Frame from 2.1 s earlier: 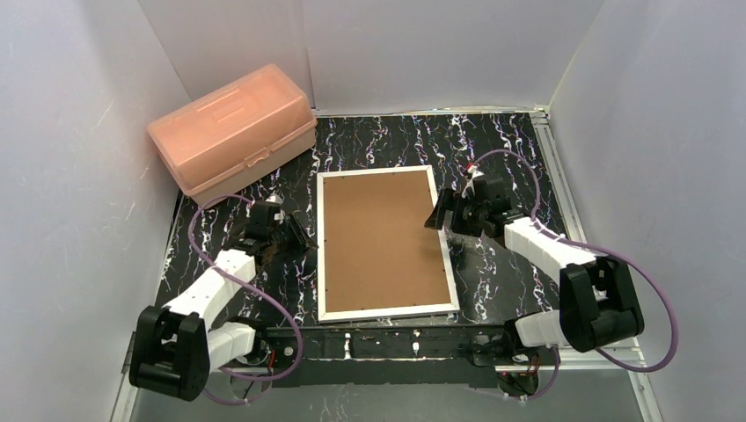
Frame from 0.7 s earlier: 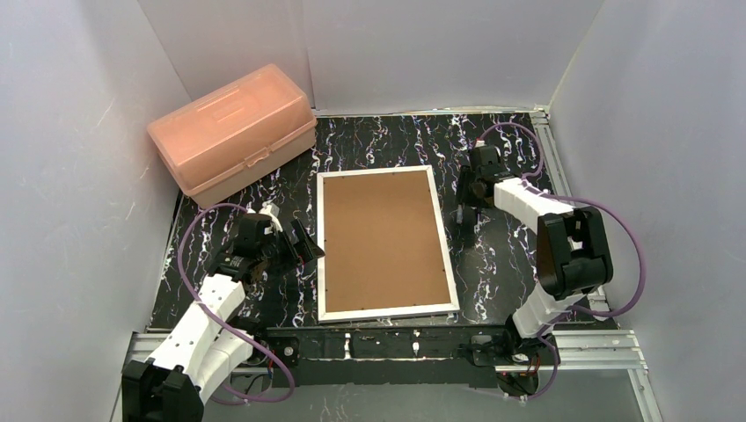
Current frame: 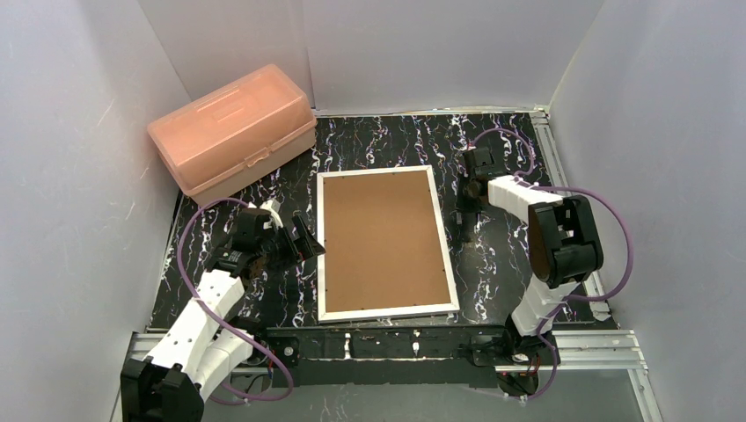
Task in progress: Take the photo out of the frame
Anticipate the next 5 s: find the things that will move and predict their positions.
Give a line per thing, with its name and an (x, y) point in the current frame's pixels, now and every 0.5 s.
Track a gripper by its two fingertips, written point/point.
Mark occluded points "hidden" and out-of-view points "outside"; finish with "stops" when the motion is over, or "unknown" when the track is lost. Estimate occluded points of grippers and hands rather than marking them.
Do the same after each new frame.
thin clear-handled screwdriver: (463, 206) (466, 209) (466, 209) (466, 209) (468, 209) (466, 208) (402, 204) (370, 222) (364, 230) stops
robot's left gripper: (299, 263)/(324, 249) (300, 260)/(325, 246) (303, 252)/(328, 241) (302, 242)/(327, 235) (301, 246)/(327, 240) (302, 247)/(328, 241) (309, 247)/(332, 243) (331, 231)/(339, 226) (340, 217)/(344, 207) (341, 218)/(344, 213) (341, 223)/(343, 220)
robot's right gripper: (459, 209)/(460, 209) (459, 191)/(468, 192) (457, 212)/(470, 213) (459, 206)/(472, 206) (464, 207)/(476, 208) (466, 212)/(468, 212) (407, 200)/(409, 199) (366, 228)/(367, 227) (364, 237)/(365, 235) stops

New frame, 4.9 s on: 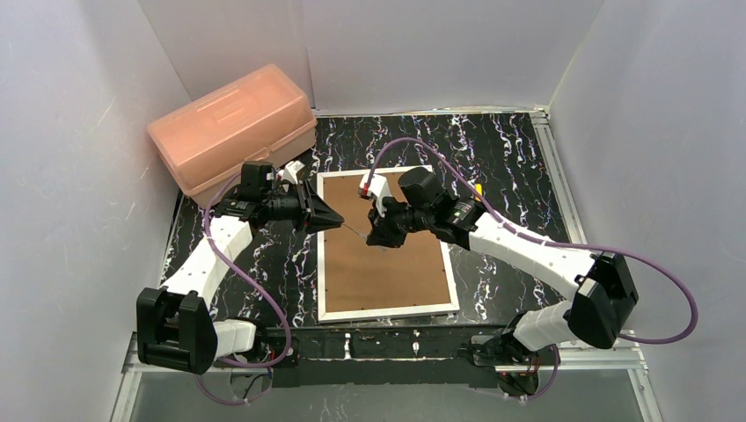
thin clear-handled screwdriver: (365, 235) (364, 240) (363, 232) (364, 205) (365, 186) (365, 183) (365, 181) (364, 184) (363, 187) (376, 194) (387, 217)
robot's left gripper: (341, 222)/(343, 219) (344, 225)/(344, 225) (344, 221)/(344, 221) (340, 194)/(340, 194) (338, 175)/(338, 175) (338, 171)/(338, 171) (338, 173)/(338, 173) (338, 176)/(338, 176) (338, 180)/(338, 175) (315, 205)/(331, 188) (299, 248)/(322, 232)
robot's right gripper: (367, 240)/(368, 238) (365, 244)/(366, 241) (360, 242)/(378, 221) (367, 201)/(376, 209) (373, 180)/(369, 191) (372, 179)/(369, 187) (369, 177)/(367, 183) (367, 180)/(366, 186) (366, 183)/(366, 186) (384, 191)/(386, 192) (391, 214)/(394, 215)

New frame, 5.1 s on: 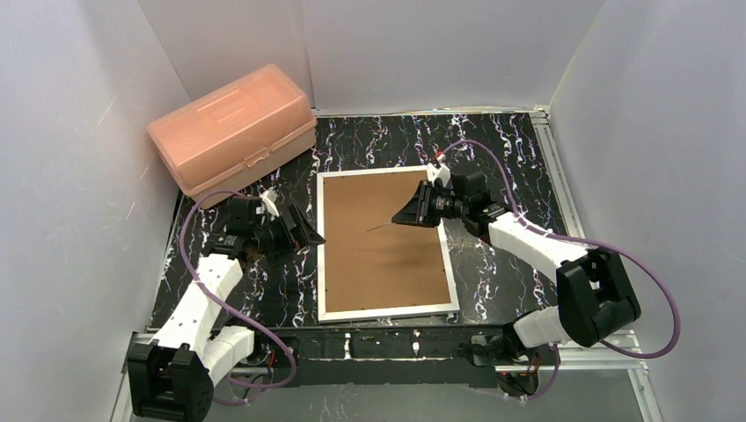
white picture frame with brown backing: (381, 240) (381, 240) (381, 240) (394, 237) (409, 240) stops
thin clear-handled screwdriver: (390, 224) (409, 222) (427, 220) (413, 236) (406, 239) (396, 260) (387, 279) (384, 281) stops
robot's left gripper: (301, 256)/(323, 239) (315, 261)/(334, 253) (318, 261)/(329, 258) (334, 252)/(337, 251) (349, 255)/(354, 255) (343, 259)/(360, 255) (341, 272)/(355, 268) (344, 276)/(353, 272) stops
robot's right gripper: (393, 218)/(396, 219) (417, 214)/(422, 215) (428, 216)/(432, 217) (416, 232)/(419, 232) (409, 233)/(412, 234) (406, 258)/(408, 259) (391, 275)/(394, 275) (388, 277)/(390, 277) stops

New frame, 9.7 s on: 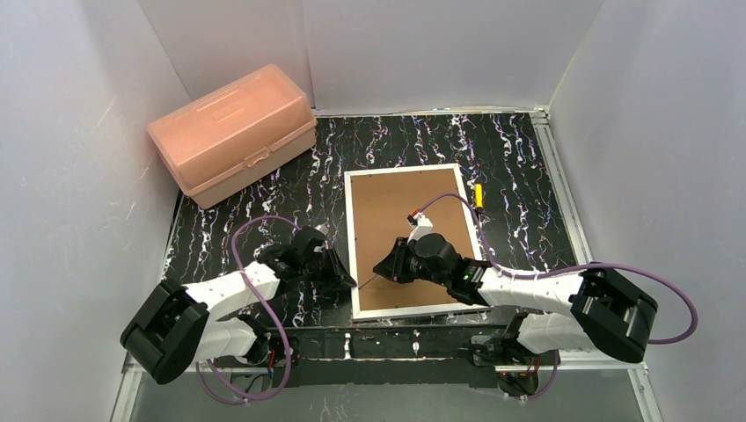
thin clear-handled screwdriver: (378, 275) (374, 276) (372, 277) hidden hidden hidden (396, 248) (398, 245) (394, 238) stops
robot's left gripper: (355, 287)/(357, 285) (356, 287)/(358, 286) (357, 287)/(359, 286) (357, 287)/(359, 286) (357, 287)/(359, 286) (360, 291)/(361, 290) (350, 292)/(350, 292) (346, 281)/(348, 280) (346, 268)/(353, 264) (351, 261)/(359, 257) (352, 254)/(358, 251)
robot's right gripper: (374, 269)/(377, 269) (371, 271)/(375, 270) (365, 273)/(370, 272) (356, 275)/(361, 273) (354, 276)/(359, 274) (359, 279)/(363, 277) (392, 241)/(396, 241) (398, 238)/(401, 239) (395, 230)/(397, 230) stops

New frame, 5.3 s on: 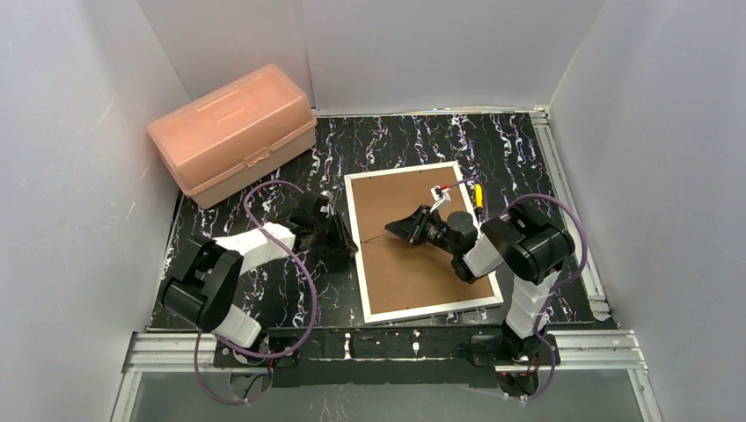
thin clear-handled screwdriver: (385, 234) (384, 234) (384, 234) (384, 234) (383, 233) (377, 230) (369, 228) (362, 230) (367, 231) (375, 231) (383, 232)
robot's left gripper: (353, 251)/(357, 249) (356, 247)/(359, 245) (357, 245)/(357, 245) (357, 245)/(358, 245) (357, 245)/(358, 245) (357, 245)/(358, 245) (357, 245)/(358, 245) (357, 245)/(357, 245) (353, 248)/(354, 247) (349, 247)/(350, 246) (343, 234)/(359, 233)
robot's right gripper: (387, 225)/(389, 225) (386, 225)/(388, 225) (386, 225)/(388, 225) (385, 226)/(387, 226) (383, 225)/(385, 225) (374, 220)/(377, 220) (362, 216)/(365, 215) (354, 222)/(359, 220) (355, 228)/(360, 226) (378, 216)/(382, 215) (389, 216)/(392, 216)

